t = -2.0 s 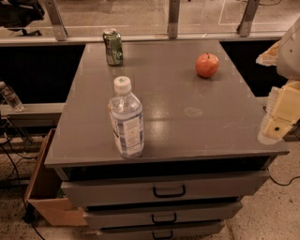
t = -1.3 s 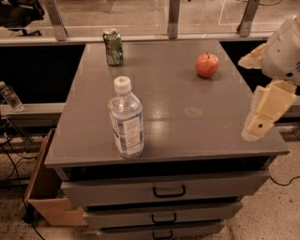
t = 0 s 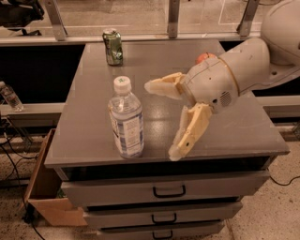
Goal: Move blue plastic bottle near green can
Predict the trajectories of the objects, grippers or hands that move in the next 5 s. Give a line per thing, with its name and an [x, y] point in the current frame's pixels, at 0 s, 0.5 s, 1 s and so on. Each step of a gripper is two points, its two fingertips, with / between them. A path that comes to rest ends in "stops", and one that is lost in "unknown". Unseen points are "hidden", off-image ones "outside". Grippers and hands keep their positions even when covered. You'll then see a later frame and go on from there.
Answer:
clear plastic bottle with blue label: [127, 120] [127, 120] [125, 121] [125, 121] [128, 111] [132, 97] [143, 78] [144, 73] [147, 66] [155, 52] [163, 37]
robot gripper with yellow fingers: [146, 87]/[173, 156] [124, 91]/[150, 161] [110, 94]/[134, 163] [107, 96]/[128, 159] [112, 93]/[126, 140] [120, 86]/[127, 113] [134, 68]/[138, 89] [134, 64]/[138, 84] [136, 57]/[140, 77] [145, 44]/[147, 63] [153, 30]/[154, 47]

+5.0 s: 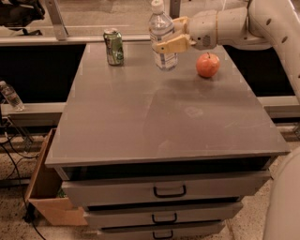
clear plastic bottle with blue label: [163, 37] [161, 37] [152, 37] [144, 36] [138, 35] [135, 33] [133, 35] stops
red apple: [207, 65] [207, 65] [207, 65] [207, 65] [206, 65] [205, 64] hidden hidden [215, 37] hidden hidden
robot gripper with yellow fingers: [153, 30]/[154, 47] [151, 29]/[152, 45] [143, 30]/[143, 43] [135, 30]/[134, 42] [130, 29]/[128, 40] [127, 27]/[125, 38] [125, 29]/[123, 40] [130, 30]/[120, 44] [148, 29]/[120, 50] [152, 28]/[124, 50] [163, 20]/[137, 46]

